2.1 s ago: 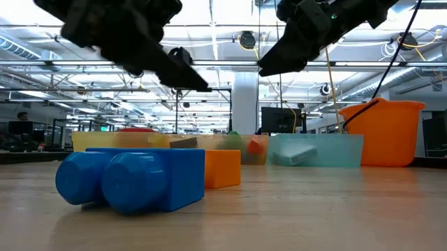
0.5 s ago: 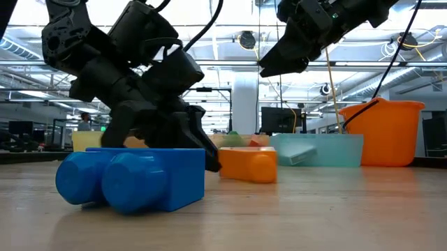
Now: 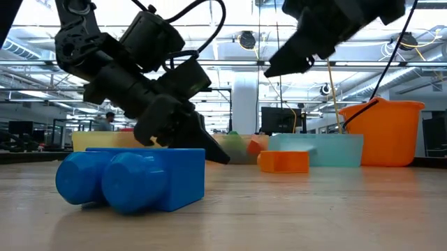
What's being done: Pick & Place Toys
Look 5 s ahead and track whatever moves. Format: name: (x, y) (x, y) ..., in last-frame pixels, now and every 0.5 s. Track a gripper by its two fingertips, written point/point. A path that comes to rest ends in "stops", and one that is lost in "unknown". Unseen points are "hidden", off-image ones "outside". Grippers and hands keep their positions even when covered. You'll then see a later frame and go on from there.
orange toy block: (284, 162) (284, 162) (271, 162) (259, 162) (256, 162) (257, 157) (265, 98) (259, 80) (256, 71) (254, 69) (237, 68)
robot's left gripper: (230, 158)/(230, 158) (230, 157)/(231, 157) (232, 154)/(233, 154) (232, 153)/(234, 153) (235, 149)/(236, 149) (240, 133)/(241, 132) (238, 75)/(243, 56) (237, 86)/(245, 52) (262, 76)/(272, 44) (264, 77)/(269, 61) (235, 37)/(239, 27)
robot's right gripper: (270, 69)/(265, 80) (283, 145)/(277, 144) (283, 175)/(277, 170) (264, 167)/(261, 164) (253, 177)/(250, 172) (255, 169)/(253, 166) (261, 109)/(259, 105) (255, 88)/(253, 83) (254, 86)/(253, 81) (254, 84)/(252, 79) (273, 62)/(274, 60)

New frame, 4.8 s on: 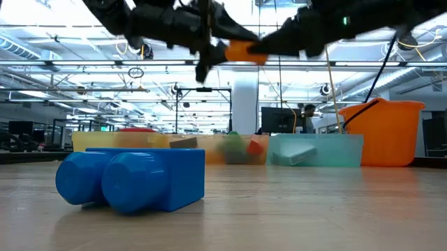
orange toy block: (246, 52) (224, 93) (209, 130) (207, 146) stops
blue toy block: (133, 180) (133, 180) (133, 180) (133, 180) (133, 180) (166, 175) (222, 167) (233, 165) (232, 166) (223, 124) (228, 95)
robot's left gripper: (254, 52)/(257, 39) (220, 68)/(225, 63) (209, 119)/(220, 115) (210, 83)/(223, 70) (185, 44)/outside (158, 147)/(78, 120) (245, 127)/(241, 128) (224, 54)/(231, 41) (212, 67)/(221, 50) (212, 58)/(219, 39) (209, 24)/(213, 4)
robot's right gripper: (255, 69)/(256, 65) (286, 54)/(287, 55) (286, 58)/(286, 61) (287, 58)/(286, 61) (286, 54)/(285, 58) (286, 42)/(284, 49) (286, 43)/(284, 49) (262, 87)/(256, 98) (229, 170)/(226, 166) (230, 158)/(226, 155) (225, 95)/(231, 94)

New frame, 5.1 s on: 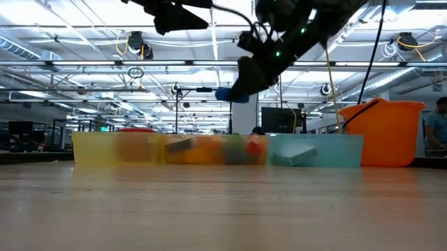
blue toy block: (232, 95) (235, 154) stops
robot's left gripper: (209, 24)/(213, 4) (209, 25)/(212, 5) outside (100, 5)/outside (117, 60)/(105, 40) (117, 66)/(105, 47) stops
robot's right gripper: (229, 101)/(236, 100) (235, 119)/(248, 119) (273, 65)/(277, 68) (344, 17)/(341, 38) (333, 55)/(330, 74) (338, 78)/(332, 91) (342, 77)/(336, 89) stops

